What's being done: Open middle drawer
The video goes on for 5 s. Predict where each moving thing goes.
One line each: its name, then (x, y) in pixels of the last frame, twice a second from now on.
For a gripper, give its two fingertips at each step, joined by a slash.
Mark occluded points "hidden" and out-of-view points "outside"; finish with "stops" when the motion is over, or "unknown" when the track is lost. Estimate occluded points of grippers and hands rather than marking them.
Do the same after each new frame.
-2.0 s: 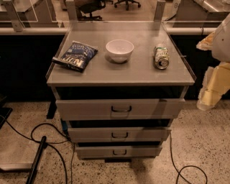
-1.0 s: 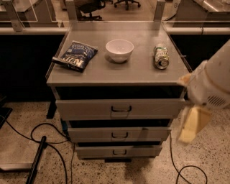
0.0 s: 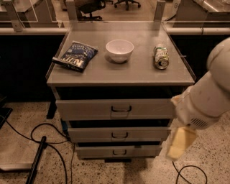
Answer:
robot gripper: (172, 100)/(170, 158) (162, 110)/(156, 165) (159, 114)/(152, 167) (153, 120)/(145, 169) (148, 123)/(139, 170) (143, 126)/(135, 172) (137, 130)/(128, 173) (132, 132)/(123, 172) (128, 134)/(117, 171) (125, 135)/(113, 170) (123, 134)/(112, 168)

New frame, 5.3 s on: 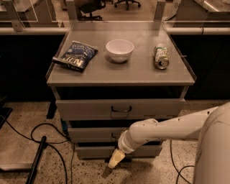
gray drawer with black handle: (119, 133) (119, 133) (119, 133) (119, 133) (119, 133) (119, 133) (119, 133) (119, 133) (119, 135) (119, 136) (119, 141)
robot gripper: (122, 133)/(111, 166) (122, 134)/(110, 168) (120, 135)/(108, 169) (118, 135)/(106, 168) (118, 134)/(106, 166) (117, 133)/(106, 166) (117, 134)/(106, 167) (117, 135)/(107, 168) (118, 137)/(107, 170) (118, 139)/(106, 173) (117, 149)/(106, 182)

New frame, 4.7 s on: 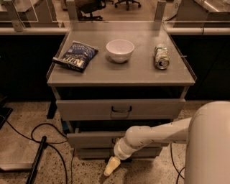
gray drawer with black handle: (119, 137) (119, 141) (119, 142) (120, 143) (120, 144) (120, 144) (120, 144) (120, 145) (120, 146) (120, 148) (120, 152)
robot gripper: (118, 140)/(106, 174) (117, 150)/(106, 183) (118, 151)/(107, 183) (119, 156)/(108, 183) (120, 161)/(109, 183) (120, 158)/(109, 183) (120, 156)/(109, 183) (120, 157)/(109, 183) (120, 160)/(110, 183) (120, 165)/(111, 183) (120, 174)/(111, 183)

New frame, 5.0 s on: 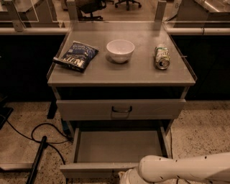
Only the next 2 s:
robot gripper: (120, 174)/(111, 183) (121, 171)/(112, 183) (123, 164)/(114, 183) (128, 163)/(118, 183) (142, 164)/(132, 183)

